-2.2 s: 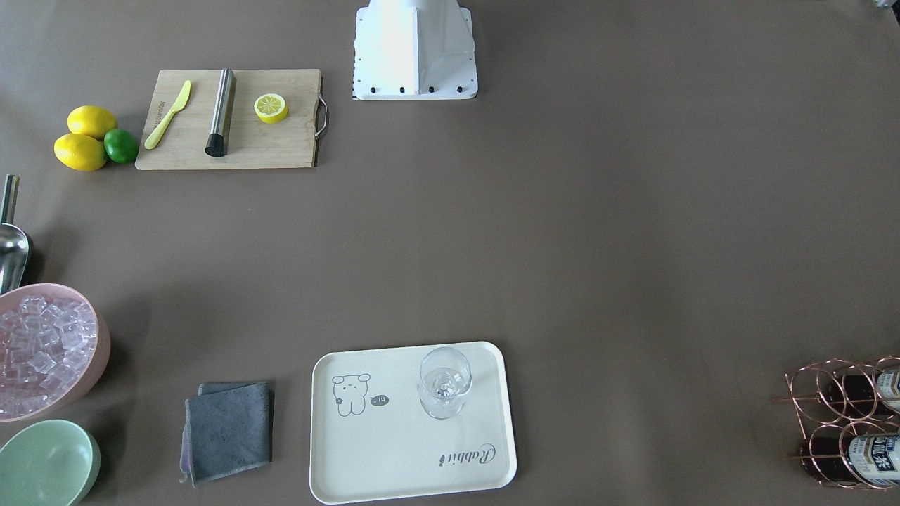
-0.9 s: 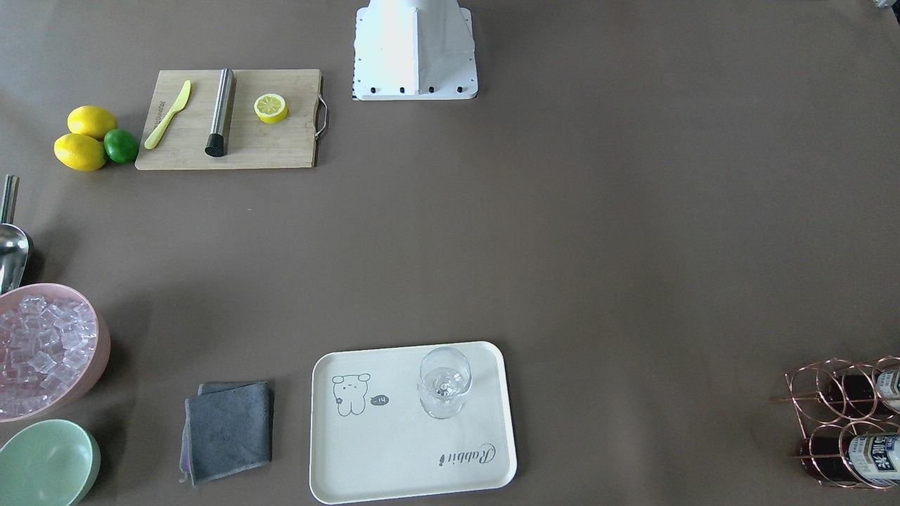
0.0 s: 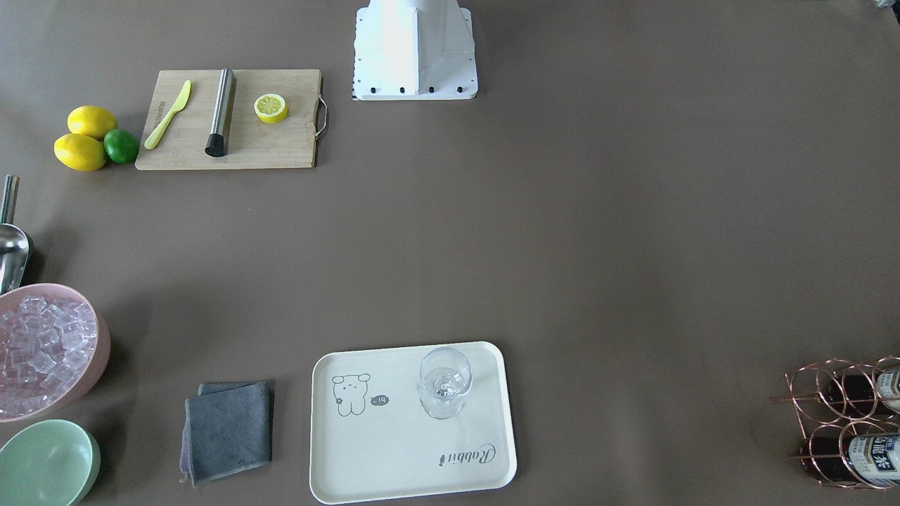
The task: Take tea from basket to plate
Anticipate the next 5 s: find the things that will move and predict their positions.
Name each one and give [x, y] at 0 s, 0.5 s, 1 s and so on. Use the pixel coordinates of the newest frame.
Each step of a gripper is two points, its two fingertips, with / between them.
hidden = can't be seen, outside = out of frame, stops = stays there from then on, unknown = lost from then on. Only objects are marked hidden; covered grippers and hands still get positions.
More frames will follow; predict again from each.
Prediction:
copper wire basket: [875, 420] [875, 420] [875, 420] [875, 420] [875, 420] [873, 411] [862, 386] [807, 308] [740, 248] [649, 227] [559, 205]
white-capped tea bottle: [866, 455] [866, 455] [866, 455] [866, 455] [866, 455] [864, 448] [849, 424] [781, 342] [704, 280] [610, 258] [517, 235]
white-capped tea bottle: [882, 391] [882, 391] [882, 391] [882, 391] [882, 391] [884, 381] [874, 356] [811, 275] [739, 215] [649, 195] [559, 175]
white-capped tea bottle: hidden hidden hidden hidden hidden hidden hidden hidden [816, 271] [722, 248] [627, 225]
robot's left gripper: outside outside outside outside outside outside outside outside [837, 165]/[850, 179] [692, 149]/[701, 162] [582, 132]/[588, 144]

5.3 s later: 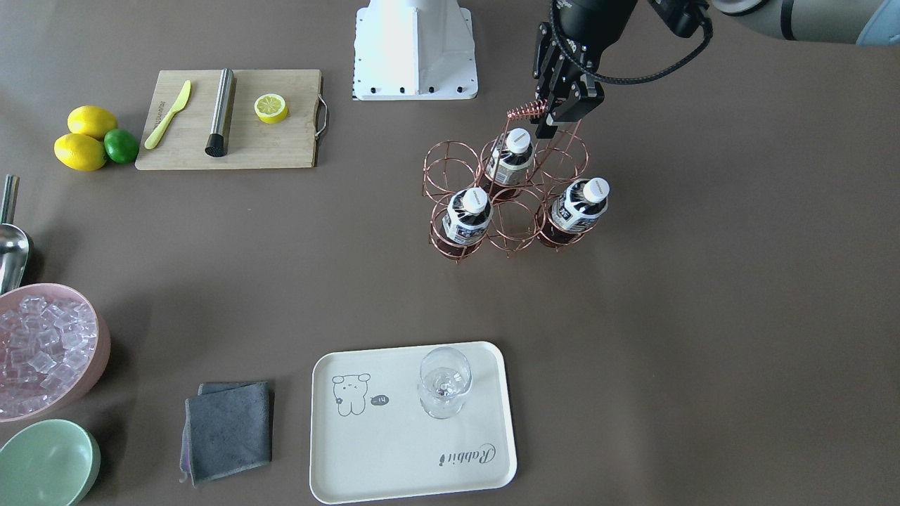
copper wire basket: [508, 193] [471, 189] [434, 186] [426, 191] [421, 197] stops
white-capped tea bottle: [464, 222] [427, 219] [391, 217] [380, 219] [373, 222] stops
white-capped tea bottle: [508, 163] [471, 162] [434, 162] [424, 164] [417, 167] [412, 170] stops
white-capped tea bottle: [574, 212] [536, 210] [498, 207] [487, 211] [480, 216] stops
robot's left gripper: [536, 126]/[541, 138] [482, 119]/[486, 131] [444, 122]/[448, 132] [424, 130]/[427, 140] stops
robot's right gripper: outside outside outside [82, 219]/[33, 273] [121, 223]/[76, 281] [214, 209]/[181, 266] [285, 194]/[257, 252] [335, 161]/[315, 218] [362, 156]/[346, 211] [373, 171]/[358, 222] [376, 179]/[364, 224]

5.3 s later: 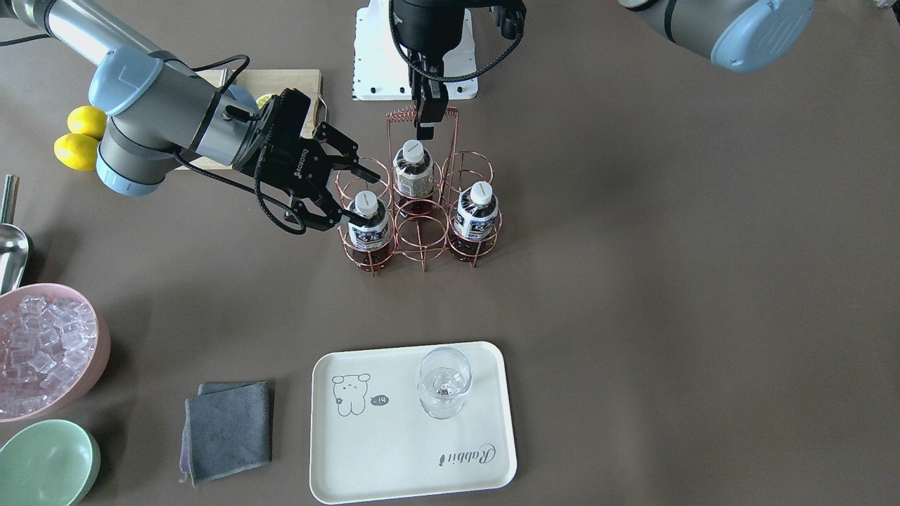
copper wire basket: [418, 202] [418, 202] [419, 202] [419, 203] [420, 203] [420, 204] [444, 206] [476, 209] [509, 212] [628, 249] [730, 296]
white-capped tea bottle: [368, 228] [368, 226] [367, 223] [357, 238] [327, 283] [298, 328] [304, 354] [325, 373] [345, 391] [352, 392] [354, 390]
white-capped tea bottle: [413, 176] [413, 173] [413, 170] [413, 169] [413, 169] [413, 170] [438, 171] [472, 173] [505, 175] [625, 210] [729, 254]
white-capped tea bottle: [475, 219] [476, 219] [476, 218] [477, 218] [477, 218] [478, 218] [503, 222] [539, 227] [574, 232] [701, 276] [776, 302]
robot's left gripper: [423, 130]/[426, 140] [423, 130]/[426, 140] [424, 131]/[426, 141] [424, 131]/[427, 141] [424, 131]/[427, 141] [425, 131]/[427, 141] [426, 130]/[429, 140] [466, 120]/[469, 130] [559, 132]/[563, 143] [690, 174]/[696, 187] outside
robot's right gripper: [378, 184]/[368, 219] [378, 191]/[372, 211] [372, 183]/[366, 203] [360, 157]/[351, 179] [332, 159]/[318, 185] [297, 267]/[279, 293] [303, 348]/[284, 373] [343, 363]/[325, 386] [354, 367]/[336, 389] [357, 363]/[340, 384] [359, 359]/[343, 380]

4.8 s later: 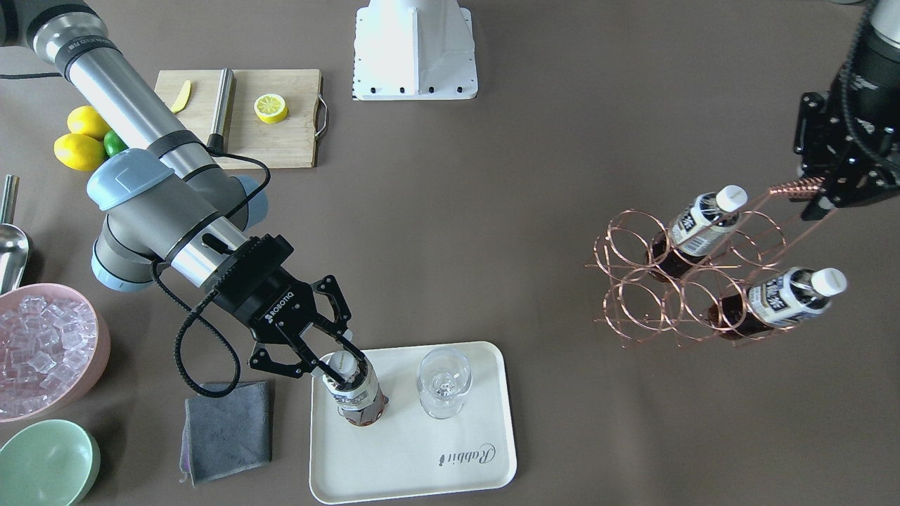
copper wire basket: [699, 273] [762, 321] [825, 369] [867, 401] [873, 406] [879, 410] stops
white-capped tea bottle: [696, 232] [764, 277] [832, 322] [878, 354] [882, 361] [887, 368] stops
robot's left gripper: [792, 199]/[802, 214] outside outside outside outside outside outside outside outside outside outside
robot's right gripper: [359, 361]/[342, 381] [362, 353]/[338, 382] [365, 334]/[318, 391] [325, 328]/[278, 388] [229, 333]/[175, 392] [74, 335]/[13, 389] [15, 273]/outside [6, 208]/outside outside outside outside

